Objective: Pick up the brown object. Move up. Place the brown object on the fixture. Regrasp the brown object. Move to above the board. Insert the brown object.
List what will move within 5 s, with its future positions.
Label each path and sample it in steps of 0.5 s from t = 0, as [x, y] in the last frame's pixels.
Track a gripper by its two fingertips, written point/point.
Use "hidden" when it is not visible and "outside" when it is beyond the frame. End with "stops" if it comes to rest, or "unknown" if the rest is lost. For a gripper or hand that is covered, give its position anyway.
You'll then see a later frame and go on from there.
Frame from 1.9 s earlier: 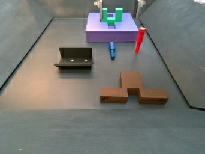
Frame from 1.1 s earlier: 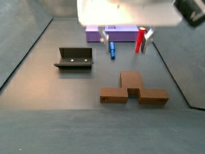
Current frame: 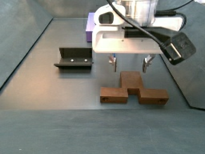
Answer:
brown T-shaped block: [133, 90] [133, 90] [132, 89] [132, 90] [132, 89] [132, 85] [133, 80] [131, 75] [124, 68] [117, 60] [105, 44]
gripper: [115, 69]/[141, 71] [115, 75]/[141, 76] [120, 78]/[136, 79] [123, 78]/[134, 79] [124, 78]/[135, 79] [123, 77]/[134, 78] [125, 67]/[137, 68] [125, 67]/[137, 68] [116, 64]/[129, 65] [110, 50]/[122, 51] [97, 29]/[110, 30]

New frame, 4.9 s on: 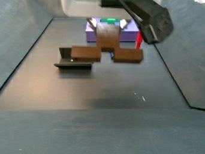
brown T-shaped block: [108, 47] [95, 31] [90, 29] [83, 37] [78, 37] [74, 43] [72, 50] [71, 53] [73, 54] stops
gripper: [100, 34]/[112, 34] [88, 17]/[101, 18] [83, 15]/[96, 16] [78, 22]/[90, 24] [72, 20]/[83, 21] [69, 27]/[80, 28] [66, 34]/[76, 35] [65, 38]/[76, 39] [67, 40]/[77, 40] [61, 38]/[84, 39] [54, 24]/[78, 24]

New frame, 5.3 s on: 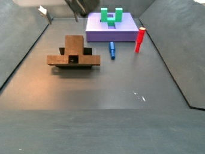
gripper: [49, 21]/[74, 19] [43, 15]/[69, 13] [39, 6]/[68, 3] [41, 1]/outside outside [49, 7]/[78, 3] [49, 18]/[76, 13] [56, 29]/[80, 26] [63, 38]/[86, 35] [67, 43]/[89, 40] [66, 45]/[88, 42]

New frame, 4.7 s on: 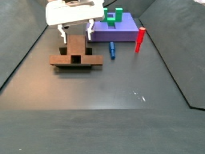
brown T-shaped block: [76, 53] [76, 53] [76, 53] [77, 52] [77, 52] [77, 50] [76, 40] hidden hidden hidden hidden
gripper: [67, 43]/[88, 41] [66, 46]/[88, 43] [67, 47]/[89, 44] [73, 45]/[83, 44] [72, 45]/[82, 44] [73, 45]/[83, 44] [70, 29]/[80, 28] outside outside outside outside

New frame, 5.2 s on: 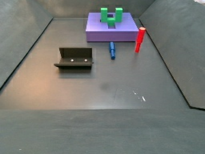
brown T-shaped block: hidden hidden hidden hidden hidden [113, 0] [111, 1] [110, 1] [111, 2] [112, 4] [112, 8]

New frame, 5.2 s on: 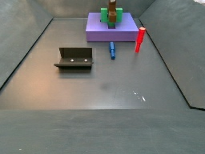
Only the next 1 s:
brown T-shaped block: [112, 10] [112, 15] [112, 17]
gripper: outside [110, 4]/[111, 6] [110, 8]/[111, 10]

